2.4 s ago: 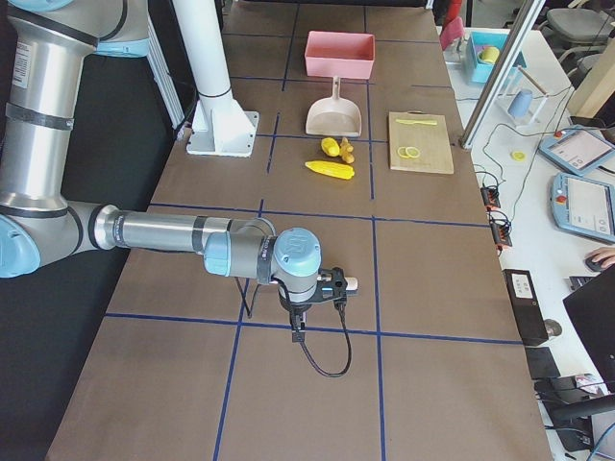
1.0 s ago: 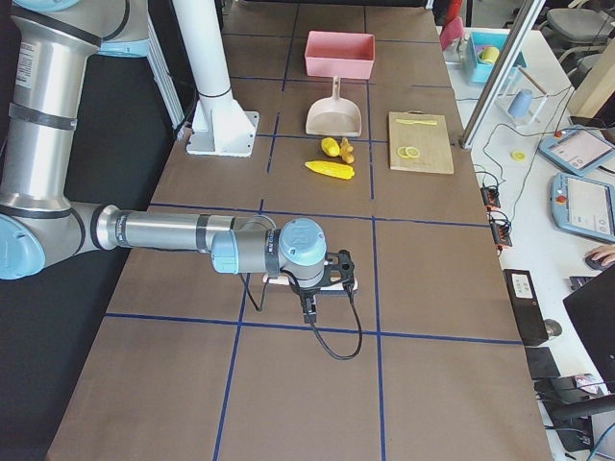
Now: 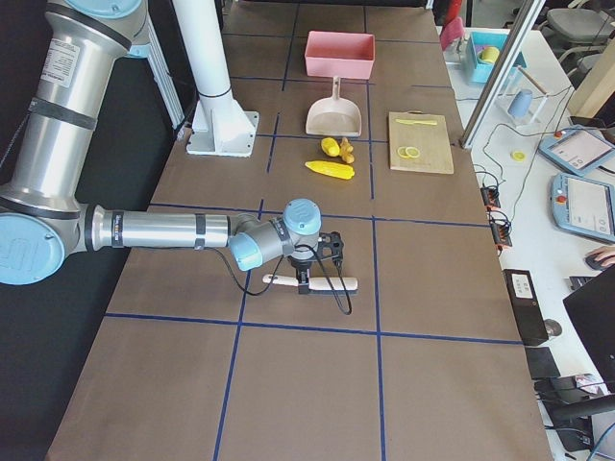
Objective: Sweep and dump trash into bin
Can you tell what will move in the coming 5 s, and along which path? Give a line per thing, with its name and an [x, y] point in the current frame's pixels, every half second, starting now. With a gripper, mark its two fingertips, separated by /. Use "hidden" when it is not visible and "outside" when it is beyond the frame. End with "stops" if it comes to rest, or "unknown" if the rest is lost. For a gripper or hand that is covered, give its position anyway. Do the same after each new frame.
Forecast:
robot's left gripper: outside/[330, 1] outside/[330, 1] outside/[330, 1] outside/[330, 1] outside/[332, 1] outside outside/[355, 2] [374, 14]/[360, 21] [369, 41]/[352, 45] [356, 66]/[337, 66] [351, 74]/[331, 73]
robot's right gripper: [301, 260]/[303, 288] [293, 274]/[295, 301] [297, 273]/[299, 296] [296, 280]/[297, 289] stops

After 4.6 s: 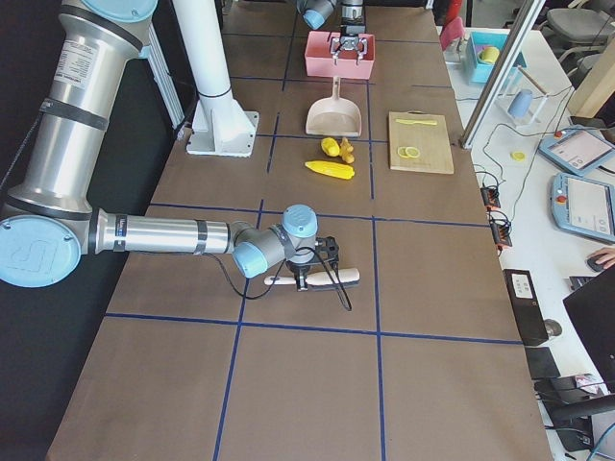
beige hand brush: [318, 279] [317, 281] [316, 282] [315, 282] [314, 282] [313, 283] [313, 283] [313, 283] [314, 278] [318, 259] [321, 239]
robot's left gripper: [355, 67]/[336, 67] [351, 76]/[331, 74] [348, 82]/[329, 81] [346, 88]/[327, 88] [341, 94]/[323, 93] [340, 96]/[325, 95] [337, 96]/[329, 96] [338, 95]/[331, 95] stops
robot's right gripper: [299, 278]/[300, 286] [298, 279]/[299, 287] [297, 280]/[298, 287] [297, 281]/[298, 288] [296, 281]/[297, 289] [295, 282]/[296, 290] [294, 282]/[295, 290] [294, 283]/[295, 290] [294, 283]/[295, 290] [296, 277]/[297, 284] [299, 242]/[299, 249]

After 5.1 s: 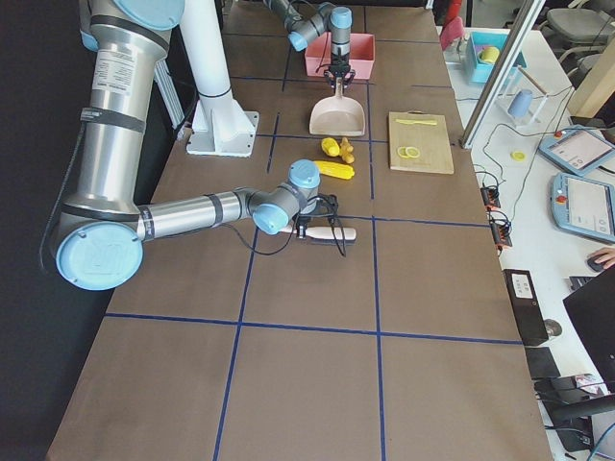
beige hand brush: [322, 234] [322, 209] [321, 183] [321, 162] [320, 155] [320, 148] [322, 142] [324, 135] [325, 132] [325, 128] [325, 121]
yellow toy corn cob: [331, 170] [331, 166] [332, 162] [333, 158] [334, 151] [335, 144] [336, 139] [337, 134] [337, 131] [337, 128] [337, 123]
yellow toy potato: [331, 147] [331, 147] [331, 147] [331, 146] [332, 141] [332, 136] [332, 130] [332, 125] [332, 122] [333, 119] [334, 114]
tan toy ginger root: [347, 151] [347, 150] [347, 149] [348, 147] [350, 145] [353, 142] [356, 137] [360, 133] [362, 131] [362, 128] [361, 123]
robot's right gripper: [300, 231]/[300, 238] [300, 193]/[299, 199] [304, 168]/[303, 173] [303, 158]/[302, 163] [300, 150]/[299, 155] [304, 143]/[303, 148] [307, 137]/[306, 141] [310, 130]/[308, 135] [310, 127]/[308, 131] [311, 124]/[310, 129] [311, 118]/[310, 123]

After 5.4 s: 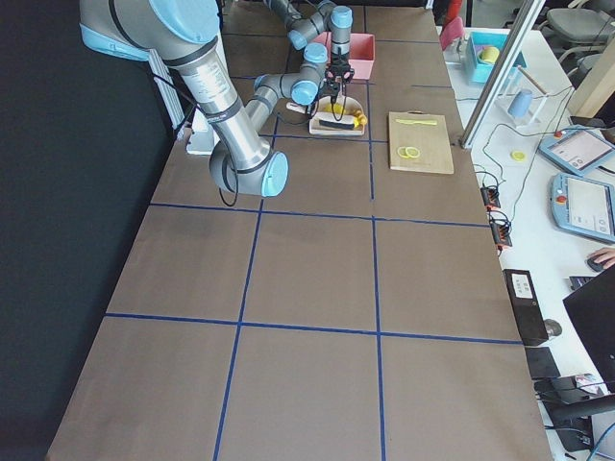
beige hand brush: [326, 116] [325, 112] [325, 116] [325, 125] [325, 133] [324, 139] [323, 143] stops
beige dustpan: [337, 113] [337, 113] [337, 113] [337, 113] [337, 113] [340, 110] [343, 104] [348, 89] [354, 65] [361, 38] [366, 19]
yellow toy corn cob: [336, 119] [336, 119] [337, 119] [337, 119] [338, 118] [340, 115] [343, 109] [347, 93] [354, 69] [361, 43] [366, 24]
yellow toy potato: [334, 109] [334, 107] [335, 107] [336, 108] [336, 108] [337, 105] [339, 99] [343, 84] [351, 61] [359, 35] [364, 16]
tan toy ginger root: [359, 118] [359, 116] [359, 115] [359, 115] [359, 114] [361, 111] [364, 104] [370, 89] [376, 63] [383, 35] [387, 15]
robot's left gripper: [340, 93]/[333, 93] [340, 93]/[333, 93] [340, 93]/[333, 93] [340, 93]/[333, 93] [340, 93]/[334, 93] [341, 92]/[334, 92] [343, 88]/[336, 88] [347, 71]/[340, 70] [351, 55]/[344, 55] [356, 29]/[349, 28] [364, 13]/[357, 14]
robot's right gripper: [311, 113]/[309, 118] [310, 110]/[309, 115] [308, 103]/[307, 107] [308, 106]/[307, 111] [309, 128]/[308, 132] [305, 139]/[305, 143] stops

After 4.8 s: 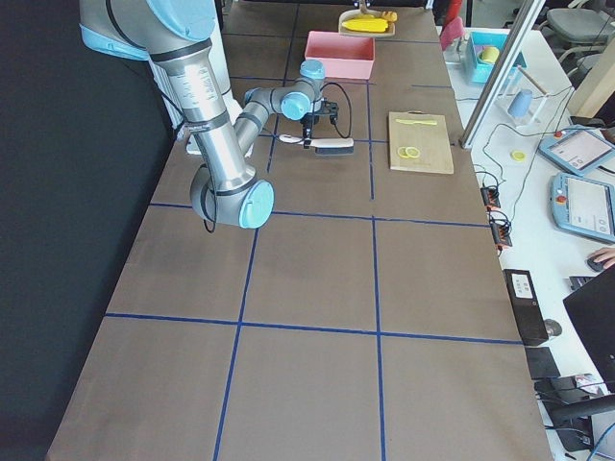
beige dustpan: [366, 20] [367, 18] [364, 21] [360, 25] [358, 28] [356, 29] [357, 27] [359, 24] [360, 22] [360, 19] [356, 17]
yellow toy corn cob: [366, 25] [367, 22] [364, 26] [360, 30] [358, 33] [357, 34] [356, 35] [356, 35] hidden hidden hidden
yellow toy potato: [364, 17] [365, 15] [363, 18] [360, 22] [358, 24] [358, 25] [358, 23] [360, 21] [360, 19] [358, 18] [345, 29]
tan toy ginger root: [387, 16] [387, 14] [383, 18] [379, 22] [376, 26] [373, 27] [373, 30] [374, 33] hidden hidden hidden
robot's left gripper: [362, 17]/[355, 17] [364, 11]/[357, 11] [360, 12]/[353, 13] [359, 15]/[353, 15] [359, 16]/[353, 16] [360, 15]/[354, 15] [362, 13]/[356, 14] [363, 9]/[357, 10] [362, 3]/[356, 3] [357, 1]/[351, 2] outside

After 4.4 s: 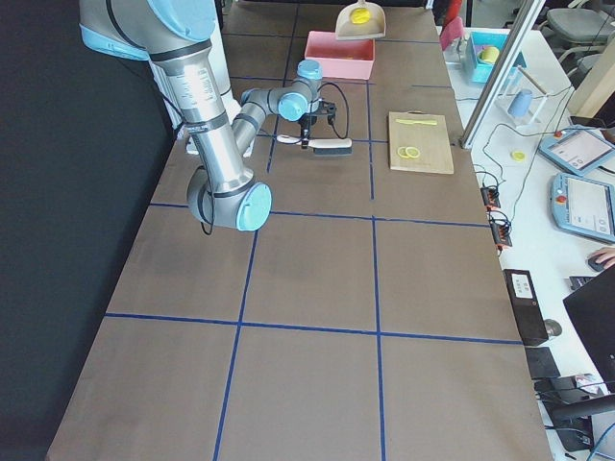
beige dustpan: [360, 19] [356, 17] [354, 16] [354, 15] [355, 16] [354, 26] [353, 37] [352, 48] [343, 72] [335, 96] [329, 113]
yellow toy potato: [360, 16] [347, 27] [338, 35] hidden hidden hidden hidden hidden hidden hidden hidden
robot's left gripper: [357, 2]/[351, 2] outside outside outside outside outside outside [348, 31]/[341, 31] [338, 61]/[331, 61] [332, 84]/[325, 84] [331, 94]/[323, 94]

